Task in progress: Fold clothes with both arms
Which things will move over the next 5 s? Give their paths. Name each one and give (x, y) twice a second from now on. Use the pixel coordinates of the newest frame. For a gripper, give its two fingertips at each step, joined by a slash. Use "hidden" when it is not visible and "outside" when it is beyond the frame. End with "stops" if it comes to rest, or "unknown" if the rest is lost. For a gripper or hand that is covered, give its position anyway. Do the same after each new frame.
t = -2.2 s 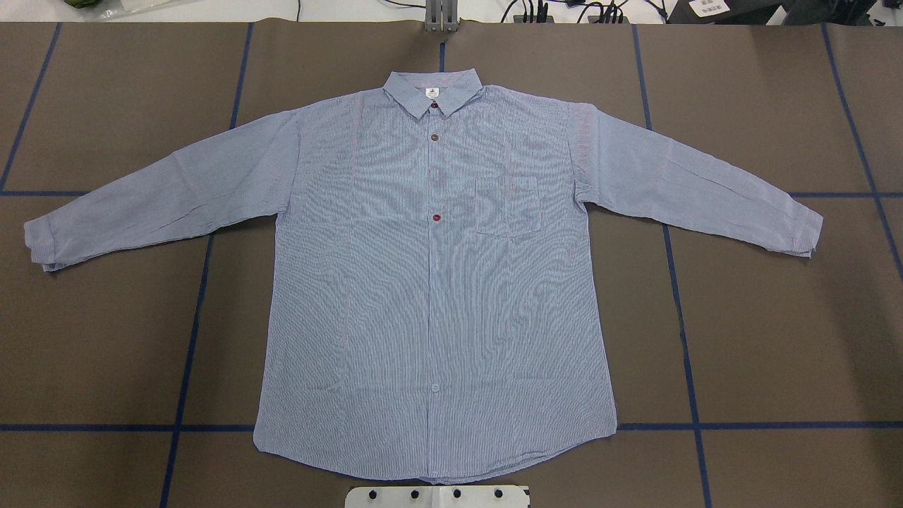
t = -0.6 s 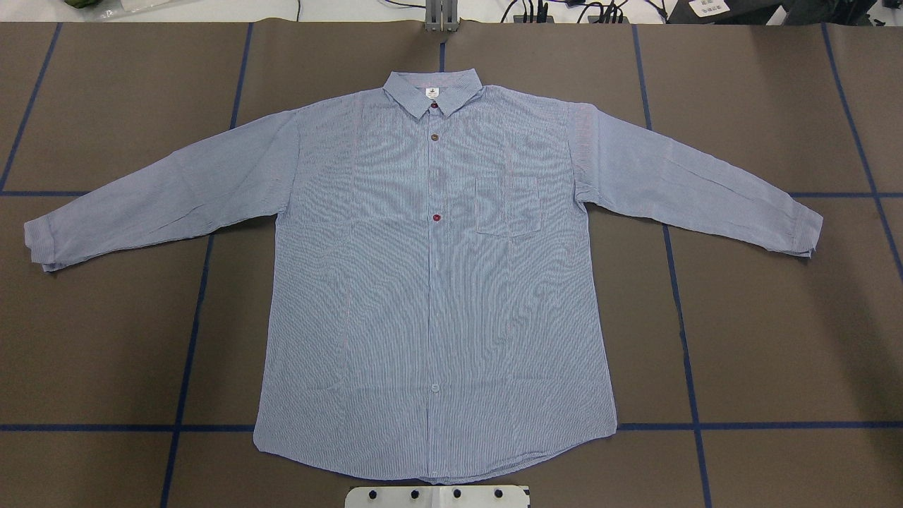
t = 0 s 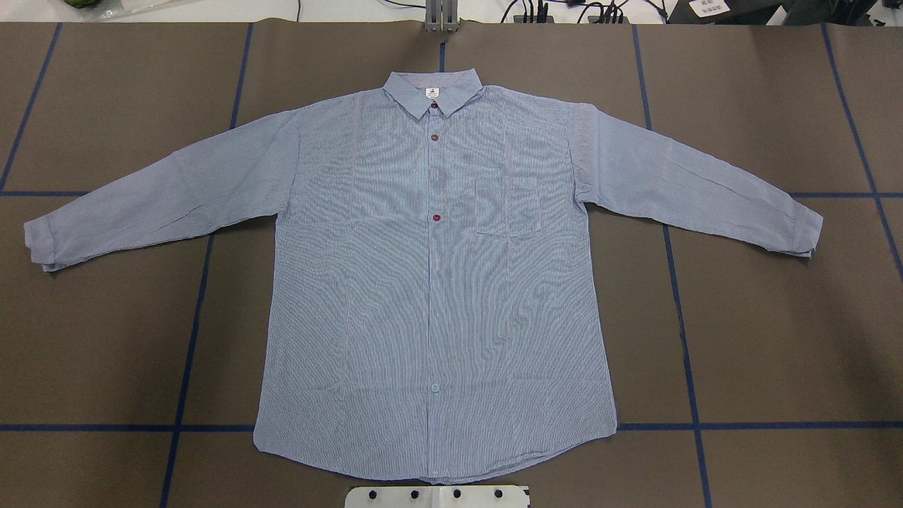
blue striped shirt: (429, 265) (429, 265) (429, 265) (429, 265) (429, 265) (429, 265) (429, 265) (429, 264) (419, 267) (408, 272) (405, 273)
robot's right gripper: (890, 162)/outside (850, 194)/(894, 205) (816, 220)/(852, 234) (803, 238)/(827, 247) (799, 246)/(822, 254) (796, 249)/(819, 257) (804, 252)/(805, 252) (792, 220)/(792, 220) (675, 120)/(675, 120) (501, 94)/(501, 94) (405, 107)/(405, 107)

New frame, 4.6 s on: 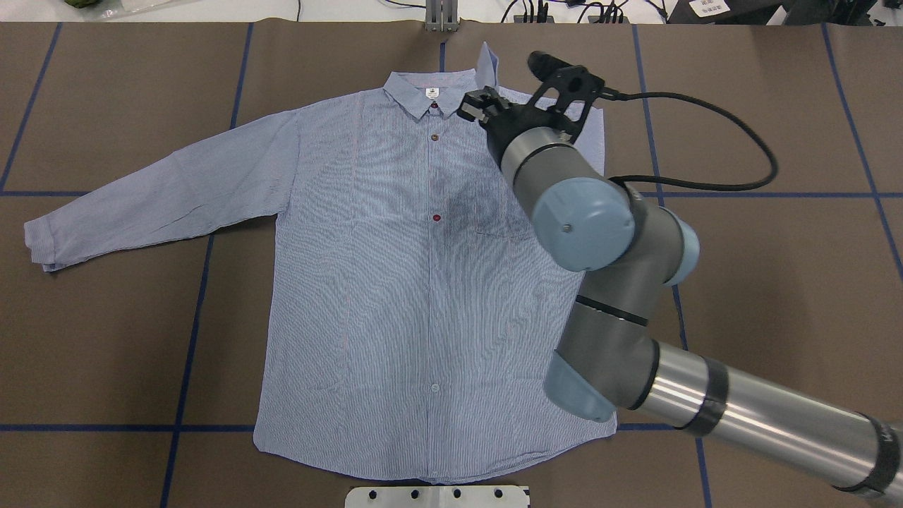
robot's left gripper: outside outside outside outside outside outside outside outside outside/(36, 235) (34, 254)/(69, 255) (27, 262)/(63, 264)
robot's right gripper: (486, 94)/(486, 94) (400, 110)/(400, 110) (361, 124)/(361, 124) (339, 144)/(339, 145) (330, 129)/(360, 141) (416, 92)/(474, 110) (618, 90)/(682, 93) (773, 108)/(832, 105) (837, 125)/(891, 123) stops

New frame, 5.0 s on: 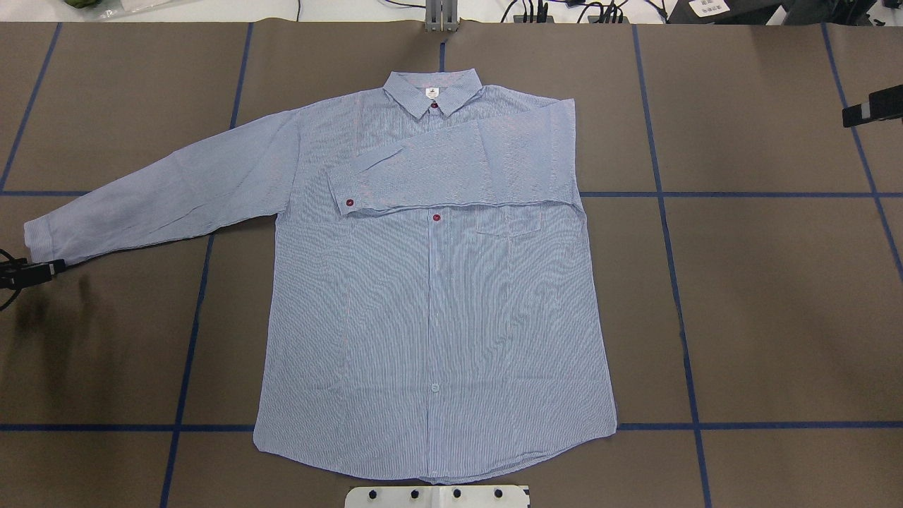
blue striped shirt: (404, 274) (404, 273) (404, 273) (405, 272) (423, 277) (432, 279) stops
robot's left gripper: (28, 262)/(63, 264) (39, 260)/(62, 261) (51, 253)/(52, 253) (78, 210)/(78, 210) (215, 161)/(215, 161) (391, 146)/(391, 146) (443, 167)/(443, 166) (490, 198)/(491, 198) (482, 220)/(526, 221) (427, 232)/(480, 243) (332, 261)/(386, 276)
robot's right gripper: (841, 122)/(895, 121) (841, 121)/(894, 120) (841, 121)/(894, 120) (842, 122)/(895, 121) (842, 123)/(896, 122) (841, 122)/(895, 122) (840, 120)/(894, 119) (840, 118)/(893, 118) (837, 115)/(891, 118) (776, 138)/(829, 148) (697, 252)/(755, 263)

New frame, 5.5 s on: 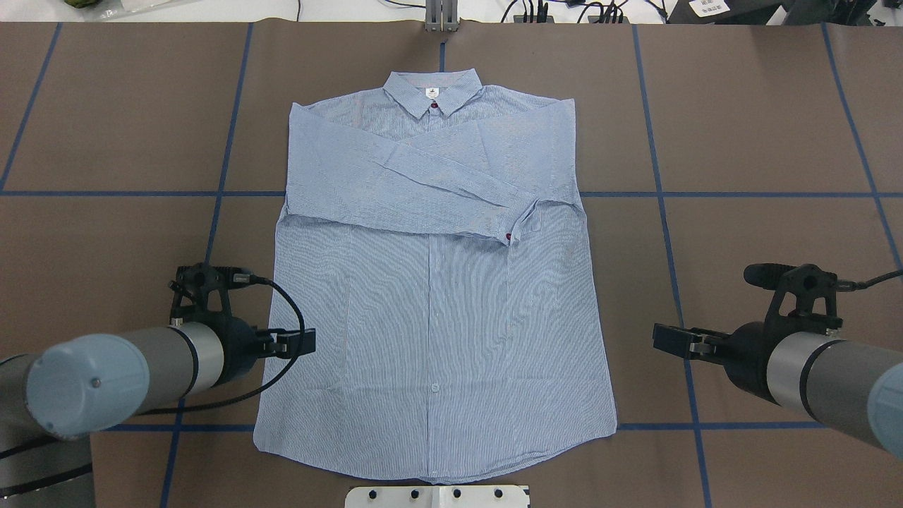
robot's left gripper: (261, 326)/(314, 330) (251, 380)/(303, 377) (250, 409)/(299, 407) (255, 424)/(294, 423) (252, 427)/(289, 426) (257, 432)/(286, 431) (273, 436)/(274, 436) (279, 433)/(279, 432) (287, 431)/(287, 431) stops
robot's right gripper: (654, 331)/(713, 339) (648, 336)/(708, 343) (648, 336)/(707, 343) (648, 336)/(707, 343) (648, 336)/(707, 344) (648, 336)/(707, 343) (648, 336)/(707, 343) (648, 337)/(706, 344) (636, 350)/(692, 361) (628, 378)/(667, 388) (623, 408)/(632, 410)

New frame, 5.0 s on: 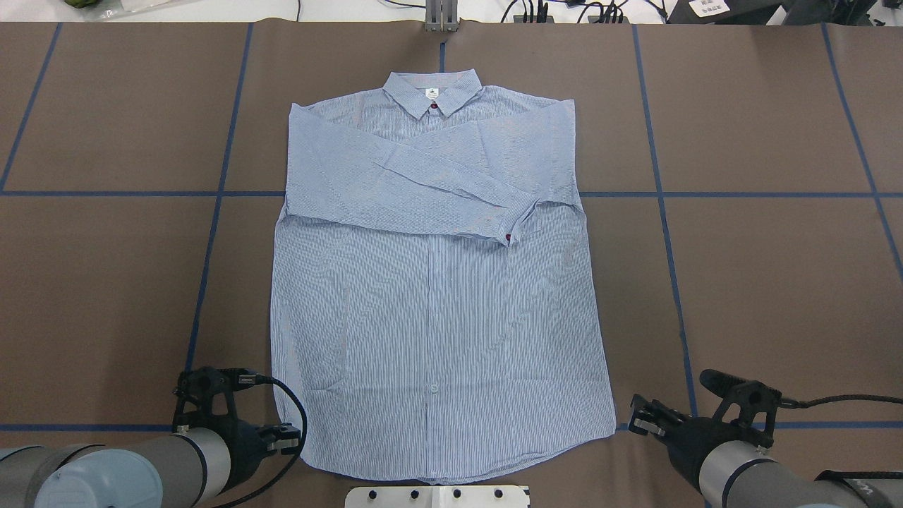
blue striped shirt: (437, 282) (437, 282) (437, 282) (437, 282) (437, 282) (437, 282) (436, 297) (434, 327) (434, 299) (434, 258) (435, 230)
robot's left gripper: (289, 427)/(289, 427) (289, 425)/(289, 425) (288, 424)/(289, 424) (288, 424)/(288, 424) (288, 423)/(289, 423) (291, 424)/(291, 424) (295, 436)/(296, 436) (249, 439)/(250, 439) (285, 321)/(285, 321) (284, 211)/(284, 211) (288, 158)/(289, 159)
robot's right gripper: (625, 407)/(634, 410) (604, 413)/(613, 416) (602, 417)/(619, 421) (595, 424)/(613, 429) (598, 426)/(612, 429) (594, 421)/(595, 421) (610, 421)/(611, 421) (621, 392)/(622, 393) (615, 290)/(616, 290) (605, 191)/(606, 191) (579, 144)/(580, 144)

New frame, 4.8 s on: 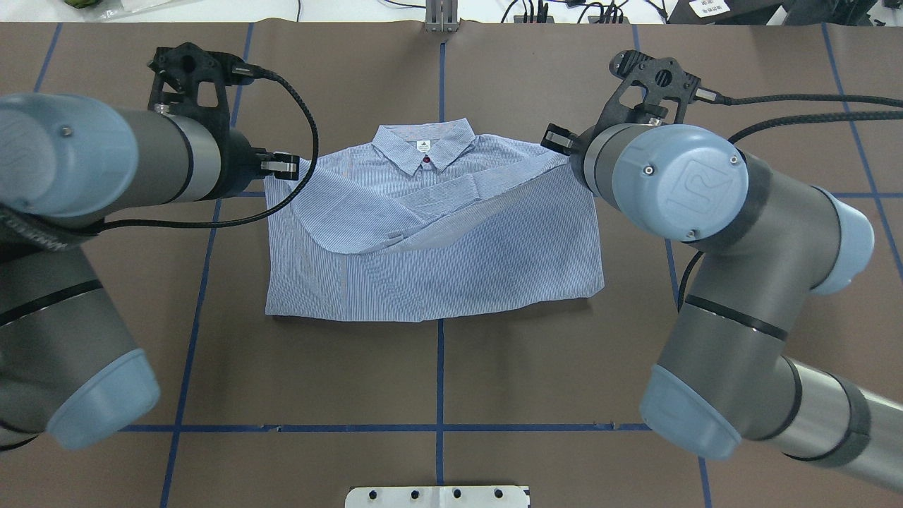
robot's left gripper: (281, 165)/(281, 166) (307, 151)/(308, 151) (305, 149)/(305, 149) (296, 137)/(296, 137) (285, 128)/(297, 133) (237, 110)/(279, 131) (231, 193)/(276, 210) (256, 270)/(301, 279) (262, 290)/(306, 296) (272, 289)/(302, 293) (288, 289)/(289, 289)
robot's right gripper: (576, 152)/(577, 152) (580, 139)/(580, 139) (574, 143)/(575, 143) (581, 131)/(582, 131) (575, 125)/(576, 125) (562, 111)/(602, 123) (568, 116)/(620, 130) (565, 117)/(617, 131) stops

